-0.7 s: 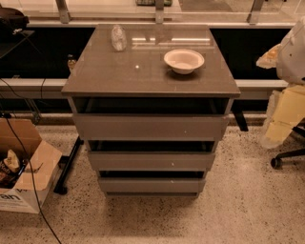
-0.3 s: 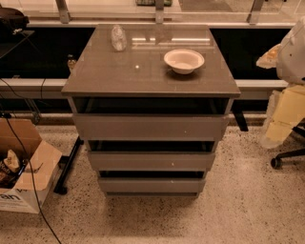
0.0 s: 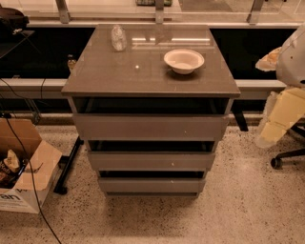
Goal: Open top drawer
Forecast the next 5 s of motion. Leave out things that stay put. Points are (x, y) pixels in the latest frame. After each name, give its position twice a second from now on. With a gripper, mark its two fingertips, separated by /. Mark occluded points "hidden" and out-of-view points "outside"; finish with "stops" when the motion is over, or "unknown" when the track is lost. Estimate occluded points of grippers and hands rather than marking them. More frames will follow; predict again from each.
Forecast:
robot gripper: (256, 66)/(261, 144) (247, 76)/(246, 143) (235, 85)/(231, 148) (221, 96)/(215, 158) (209, 102)/(202, 157) (202, 105)/(193, 153) (202, 106)/(191, 153) (202, 107)/(188, 152) (201, 107)/(187, 150) (199, 108)/(185, 147) (196, 110)/(186, 142)

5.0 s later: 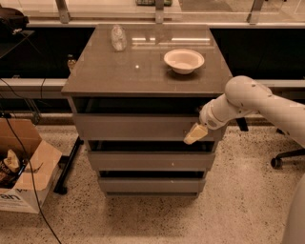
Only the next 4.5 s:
gray top drawer: (151, 119) (151, 125) (150, 131) (150, 135) (151, 133) (151, 133) (151, 133) (151, 135) (151, 143) (151, 150)
robot gripper: (196, 110)/(186, 142) (196, 121)/(193, 138) (196, 133)/(196, 144) (196, 138)/(196, 154) (196, 128)/(192, 160) (198, 131)/(194, 167) (201, 134)/(196, 174) (202, 140)/(198, 177) (201, 156)/(200, 180) (200, 166)/(200, 184)

